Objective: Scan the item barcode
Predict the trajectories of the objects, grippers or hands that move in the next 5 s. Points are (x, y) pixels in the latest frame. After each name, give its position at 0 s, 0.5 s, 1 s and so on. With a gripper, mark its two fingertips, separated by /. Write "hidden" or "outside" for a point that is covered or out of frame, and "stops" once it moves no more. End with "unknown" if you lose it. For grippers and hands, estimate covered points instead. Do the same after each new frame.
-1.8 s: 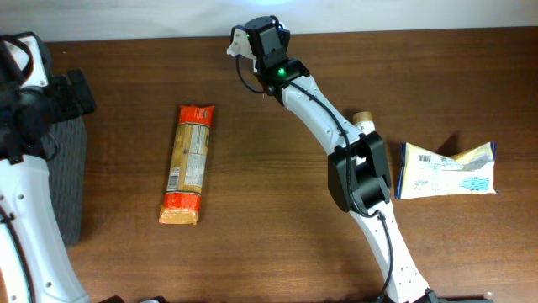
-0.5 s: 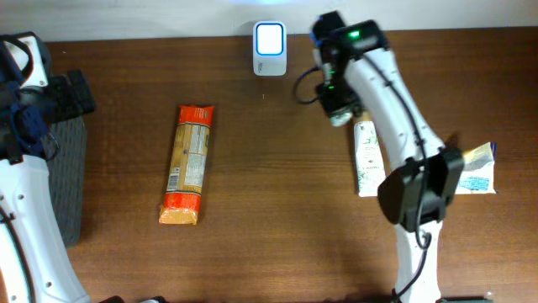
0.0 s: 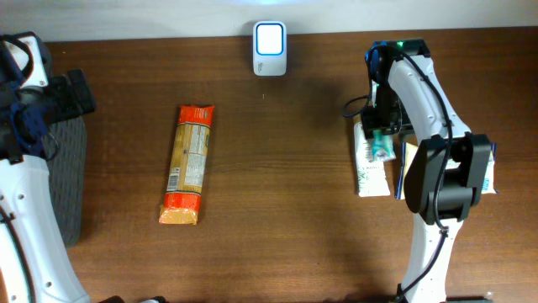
small teal packet: (382, 146) (393, 152) (393, 152) (393, 152) (393, 152) (393, 152) (393, 152) hidden hidden hidden (393, 152)
orange spaghetti package: (187, 164) (187, 164) (187, 164) (198, 166) (224, 170) (249, 174) (263, 177) (259, 181) (255, 185) (250, 190) (244, 195)
robot's right gripper: (371, 145)/(400, 141) (321, 108)/(347, 108) (203, 141)/(226, 135) (192, 158)/(214, 156) (190, 162)/(196, 162) (217, 167)/(217, 167) (263, 163)/(263, 163) (239, 186)/(248, 179) (248, 173)/(273, 155) (243, 183)/(263, 170) (236, 185)/(246, 180)

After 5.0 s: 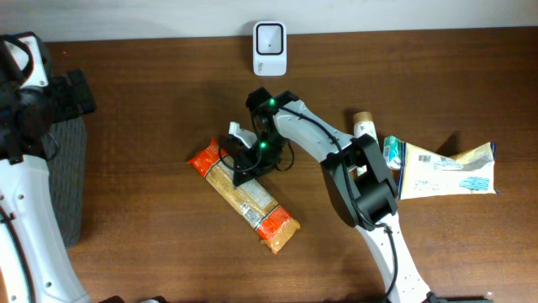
orange spaghetti package: (244, 195) (276, 179) (297, 170) (292, 175) (289, 177) (290, 176) (291, 175) (288, 169) (284, 147) (304, 98) (313, 84)
robot's right gripper: (236, 185)/(246, 180) (252, 181)/(252, 181) (298, 146)/(298, 145) (279, 165)/(283, 163) (270, 178)/(289, 165) (277, 172)/(304, 157) (280, 175)/(296, 166) (285, 166)/(288, 164) (274, 145)/(277, 145) (304, 87)/(304, 88) (303, 89)/(303, 90)

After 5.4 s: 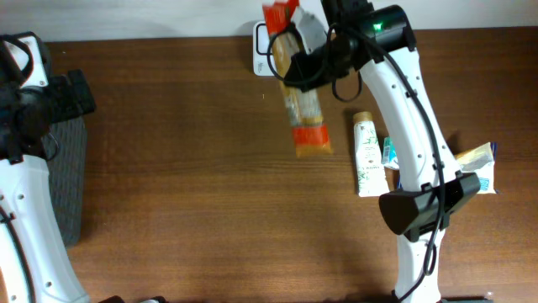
orange spaghetti package: (298, 78) (273, 29) (258, 23) (257, 24) (257, 24) (277, 33) (321, 107) (338, 135) (346, 145) stops
robot's right gripper: (290, 80)/(293, 78) (266, 26)/(268, 23) (256, 21)/(258, 18) (256, 23)/(257, 20) (256, 23)/(257, 20) (265, 30)/(267, 27) (324, 111)/(328, 110) (339, 142)/(360, 138) (344, 106)/(381, 101) (378, 93)/(439, 82) (446, 135)/(523, 122)

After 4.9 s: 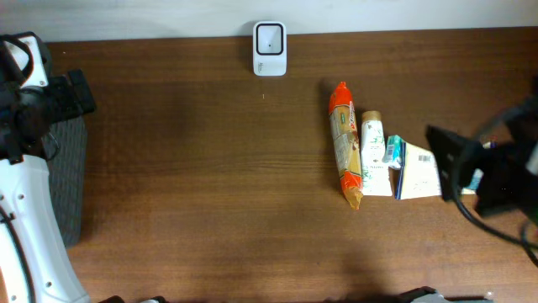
robot's left gripper: (25, 98)/(82, 85) (25, 98)/(82, 85) (25, 98)/(82, 85) (25, 98)/(82, 85) (25, 98)/(82, 85) (25, 98)/(82, 85) (57, 114)/(113, 105) (92, 138)/(149, 135) (122, 176)/(172, 175) (130, 191)/(178, 191) (130, 191)/(178, 191)
robot's right gripper: (427, 129)/(499, 114) (453, 124)/(527, 123) (413, 154)/(469, 153) (385, 181)/(434, 175) (379, 184)/(424, 179) stops

